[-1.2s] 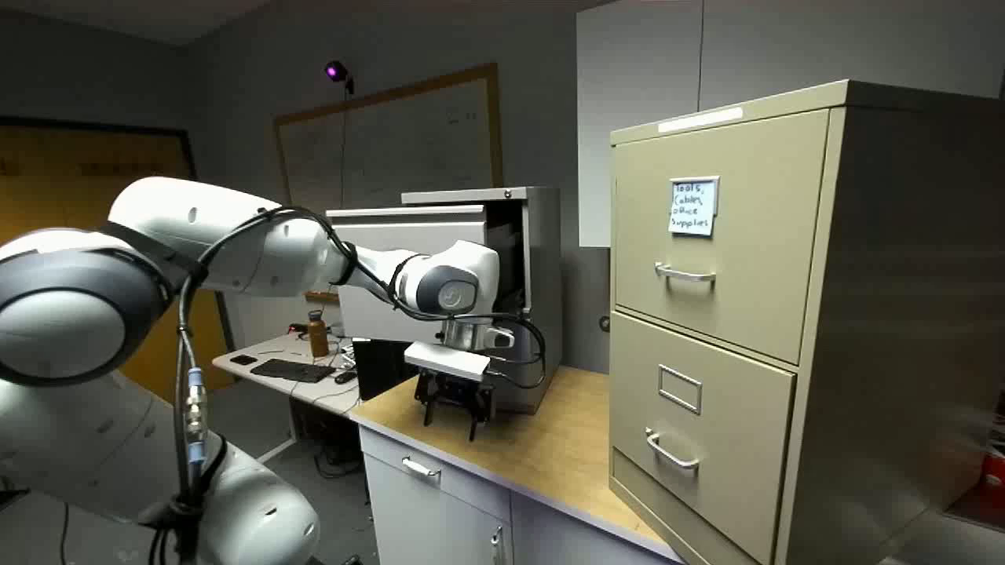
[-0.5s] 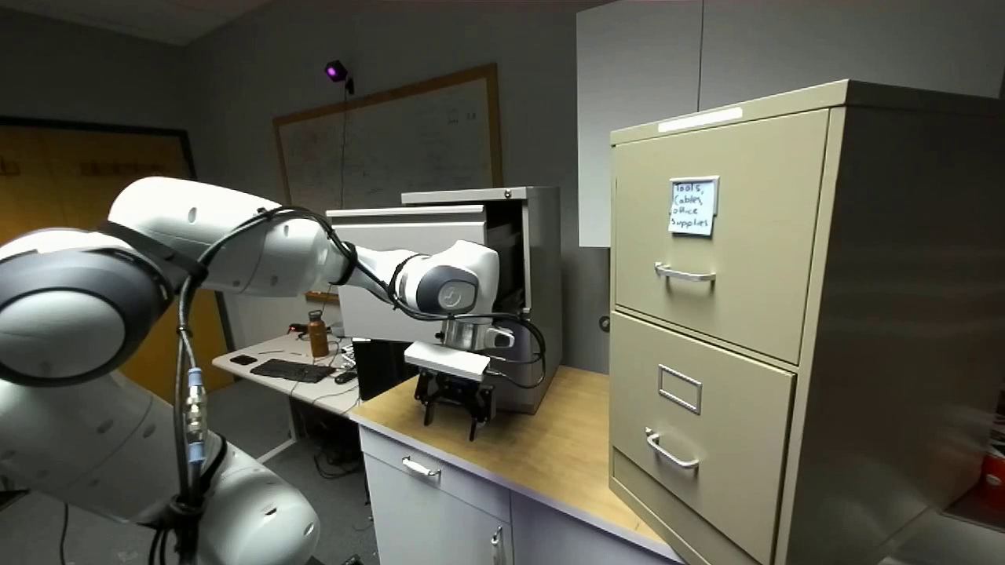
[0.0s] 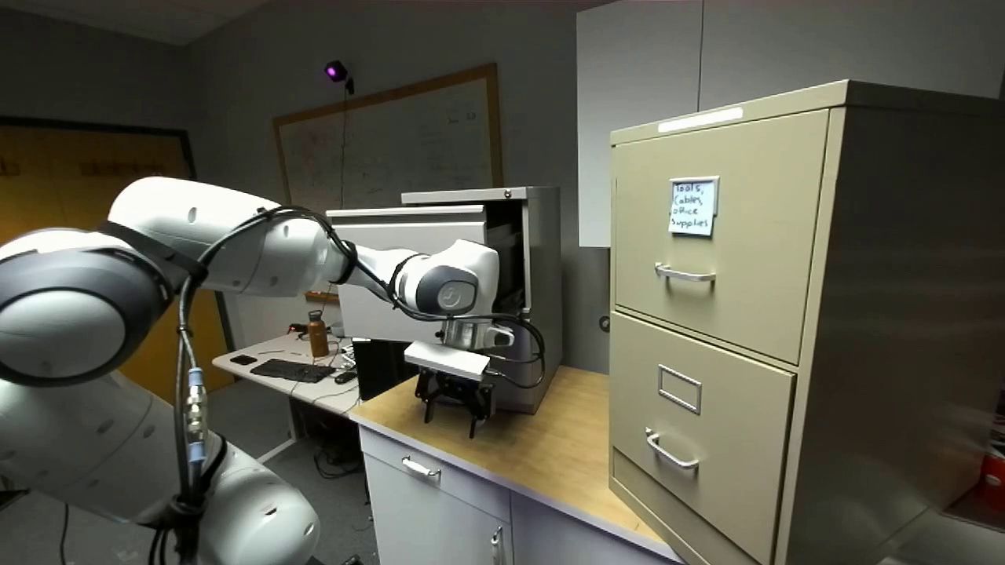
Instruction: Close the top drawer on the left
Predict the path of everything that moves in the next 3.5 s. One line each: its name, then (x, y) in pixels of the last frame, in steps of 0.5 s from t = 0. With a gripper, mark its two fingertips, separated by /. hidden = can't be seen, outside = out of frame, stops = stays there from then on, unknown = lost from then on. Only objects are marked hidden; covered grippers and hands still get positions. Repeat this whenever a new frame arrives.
gray filing cabinet drawer: (424, 276) (424, 276) (424, 276) (424, 276) (427, 275) (435, 270) (445, 265) (456, 261)
gripper: (472, 435)/(431, 422) (472, 399)/(433, 391) (447, 344)/(430, 343) (438, 285)/(437, 285) (430, 263)/(429, 263) (424, 261)/(423, 261) (424, 258)/(423, 258) (440, 251)/(439, 251)

